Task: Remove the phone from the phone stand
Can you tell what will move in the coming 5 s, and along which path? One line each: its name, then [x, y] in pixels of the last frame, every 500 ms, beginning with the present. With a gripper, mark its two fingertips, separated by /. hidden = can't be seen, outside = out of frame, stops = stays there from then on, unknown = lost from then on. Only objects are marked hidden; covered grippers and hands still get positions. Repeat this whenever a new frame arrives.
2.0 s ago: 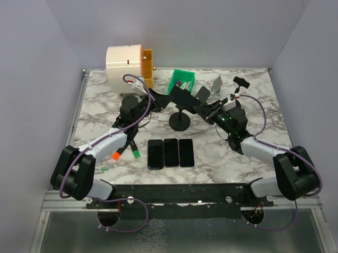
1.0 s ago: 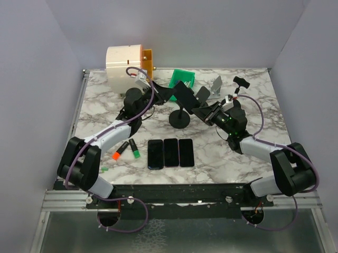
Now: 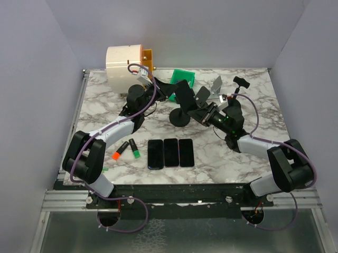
robot's left gripper: [176, 86]/[177, 85] [175, 87]/[179, 85] [172, 88]/[179, 86] [171, 88]/[177, 86] [172, 87]/[176, 86] [174, 86]/[177, 84] [175, 83]/[179, 82] [172, 84]/[179, 81] [146, 81]/[160, 77] [127, 95]/[143, 89] [129, 100]/[146, 96]
robot's right gripper: [188, 113]/[188, 114] [187, 117]/[189, 119] [190, 118]/[196, 122] [198, 106]/[207, 107] [194, 101]/[199, 102] [190, 104]/[194, 104] [188, 105]/[191, 105] [192, 106]/[198, 107] [200, 87]/[212, 87] [181, 81]/[201, 79] [173, 76]/[194, 73]

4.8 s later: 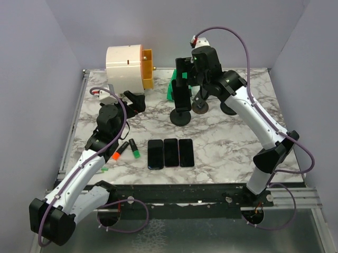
black smartphone: [181, 95] [181, 95] [181, 95] [181, 95] [181, 95] [182, 95] [184, 97] [197, 104] [208, 113] [210, 117] [208, 114]
black phone stand with round base: [181, 109] [181, 109] [181, 109] [181, 109] [181, 109] [181, 109] [182, 110] [192, 114] [203, 122] [205, 127] [205, 125]
robot's left gripper: [127, 101]/[144, 95] [130, 100]/[147, 96] [131, 100]/[148, 96] [132, 100]/[149, 97] [132, 100]/[149, 97] [132, 100]/[149, 97] [133, 100]/[149, 97] [134, 101]/[151, 98] [136, 102]/[152, 99] [137, 103]/[153, 100] [139, 103]/[154, 100]
robot's right gripper: [176, 78]/[197, 75] [171, 85]/[191, 81] [169, 85]/[189, 81] [169, 86]/[188, 81] [170, 87]/[187, 83] [171, 88]/[187, 84] [173, 89]/[188, 85] [187, 92]/[203, 88] [200, 107]/[217, 103] [201, 109]/[217, 106] [199, 104]/[215, 103]

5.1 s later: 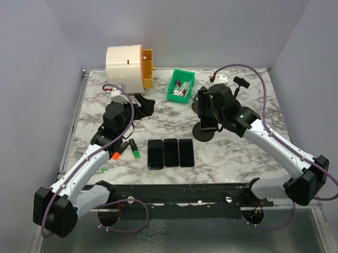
robot's left gripper: [139, 104]/[155, 101] [156, 106]/[168, 107] [194, 127]/[199, 134] [201, 124]/[204, 127] [203, 124]/[204, 125] [203, 124]/[204, 125] [202, 123]/[205, 125] [197, 122]/[203, 127] [176, 106]/[192, 113] [151, 103]/[171, 105] [147, 103]/[168, 106]
robot's right gripper: [199, 104]/[215, 103] [199, 103]/[215, 102] [198, 103]/[214, 101] [198, 104]/[214, 102] [199, 104]/[215, 103] [200, 105]/[216, 104] [201, 106]/[217, 105] [197, 106]/[217, 105] [208, 101]/[230, 100] [206, 97]/[228, 96] [199, 105]/[221, 102]

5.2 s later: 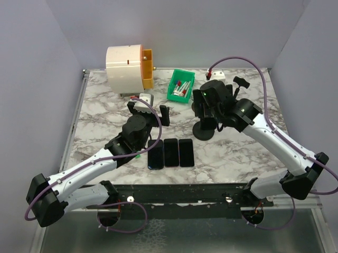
robot's left gripper: [148, 105]/[168, 107] [147, 106]/[167, 108] [148, 106]/[168, 108] [148, 106]/[168, 109] [148, 106]/[168, 109] [149, 107]/[169, 110] [149, 108]/[170, 111] [150, 108]/[170, 111] [164, 113]/[181, 120] [179, 114]/[193, 123] [190, 113]/[199, 117]

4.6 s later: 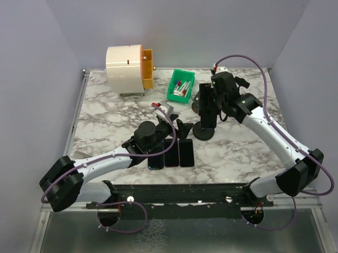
robot's left gripper: [180, 116]/[194, 124] [191, 112]/[201, 117] [195, 111]/[204, 114] [196, 109]/[202, 111] [197, 110]/[201, 111] [197, 110]/[200, 111] [195, 109]/[197, 110] [186, 104]/[186, 104] [188, 108]/[197, 112] [195, 111]/[204, 115] [196, 109]/[201, 111]

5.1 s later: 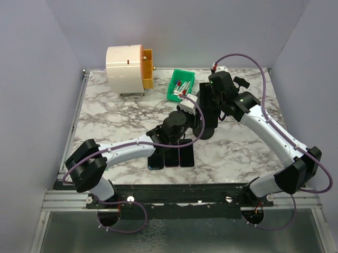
robot's left gripper: [196, 108]/[202, 111] [199, 110]/[202, 112] [200, 111]/[200, 111] [199, 111]/[199, 111] [197, 111]/[197, 111] [195, 110]/[195, 110] [196, 110]/[196, 110] [199, 110]/[199, 110] [200, 110]/[200, 110] [193, 107]/[193, 107] [188, 110]/[188, 110]
robot's right gripper: [202, 102]/[218, 101] [202, 102]/[218, 100] [201, 101]/[217, 100] [201, 101]/[217, 100] [200, 101]/[216, 100] [198, 101]/[214, 100] [199, 100]/[215, 100] [203, 101]/[219, 101] [203, 102]/[219, 102] [205, 103]/[213, 103] [209, 103]/[209, 103]

